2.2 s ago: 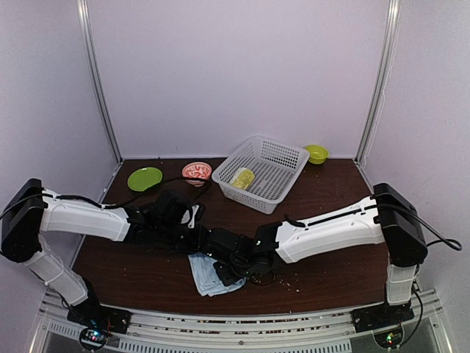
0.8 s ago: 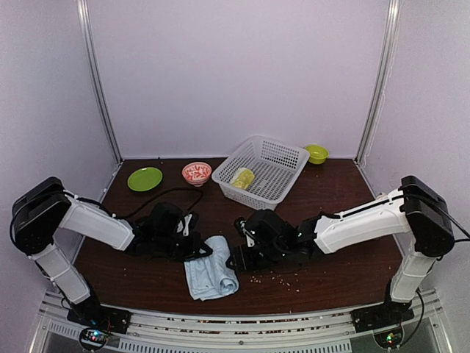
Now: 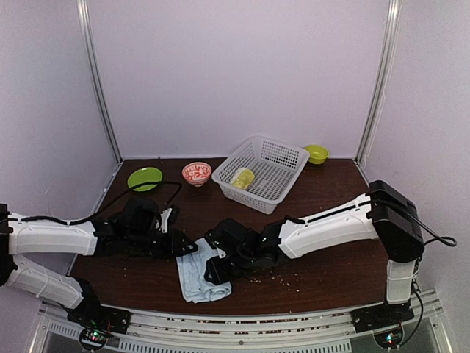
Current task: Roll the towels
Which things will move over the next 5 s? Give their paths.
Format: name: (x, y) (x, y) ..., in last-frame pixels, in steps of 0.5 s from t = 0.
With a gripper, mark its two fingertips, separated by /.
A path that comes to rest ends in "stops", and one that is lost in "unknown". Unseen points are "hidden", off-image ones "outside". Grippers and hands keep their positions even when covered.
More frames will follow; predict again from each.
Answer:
light blue towel: (203, 271) (202, 271) (202, 272) (206, 271) (219, 266) (232, 260) (236, 262) stops
robot's left gripper: (190, 250)/(197, 248) (202, 252)/(206, 252) (206, 254)/(206, 253) (197, 256)/(198, 256) (197, 257)/(198, 257) (191, 260)/(198, 259) (194, 253)/(201, 252) (216, 246)/(222, 244) (227, 242)/(233, 240) (232, 243)/(236, 241) (234, 246)/(235, 245)
robot's right gripper: (205, 278)/(218, 275) (204, 280)/(218, 275) (216, 276)/(234, 273) (211, 271)/(224, 278) (212, 276)/(214, 276) (244, 260)/(246, 260) (246, 261)/(248, 260) (244, 265)/(245, 264) (244, 265)/(245, 264) (241, 269)/(246, 265) (233, 276)/(249, 266)

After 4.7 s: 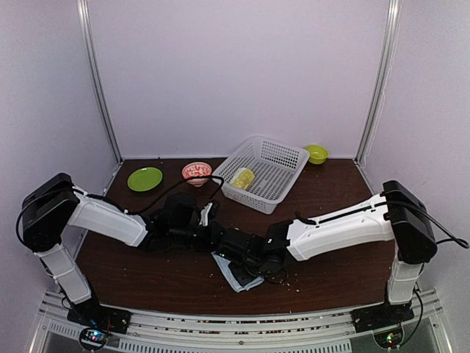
robot's left gripper: (235, 243)/(237, 242) (234, 248)/(234, 248) (226, 252)/(227, 252) (219, 257)/(219, 257) (210, 259)/(210, 259) (216, 229)/(217, 229) (229, 237)/(230, 236) (232, 240)/(232, 240) (229, 241)/(229, 241) (227, 243)/(227, 242) (225, 244)/(225, 244)
robot's right gripper: (236, 274)/(248, 266) (234, 272)/(252, 262) (233, 272)/(239, 270) (226, 278)/(239, 273) (234, 270)/(241, 268) (230, 272)/(237, 269) (228, 272)/(236, 269) (225, 267)/(242, 261) (254, 257)/(268, 258) (243, 256)/(256, 261) (237, 257)/(249, 264)

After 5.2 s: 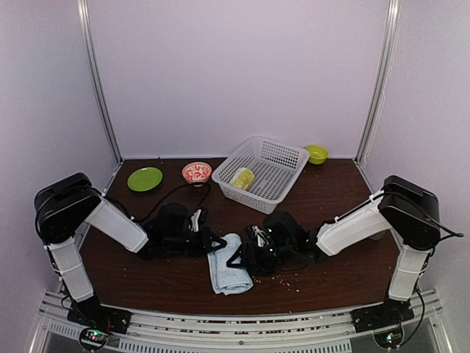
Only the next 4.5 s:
light blue towel: (229, 265) (228, 265) (234, 244) (241, 221) (256, 172) (257, 155) (255, 166) (260, 173) (265, 178) (271, 183)
robot's left gripper: (225, 244)/(225, 244) (224, 246)/(224, 246) (222, 247)/(223, 247) (209, 248)/(211, 247) (165, 211)/(170, 209) (166, 221)/(172, 220) (177, 224)/(182, 223) (180, 224)/(185, 223) (180, 224)/(186, 223) (176, 221)/(188, 220)
robot's right gripper: (227, 265)/(241, 271) (227, 255)/(242, 263) (220, 266)/(232, 271) (226, 266)/(229, 267) (258, 168)/(261, 169) (261, 147)/(264, 149) (257, 162)/(258, 163) (261, 180)/(263, 182) (261, 180)/(272, 188) (264, 163)/(287, 176)

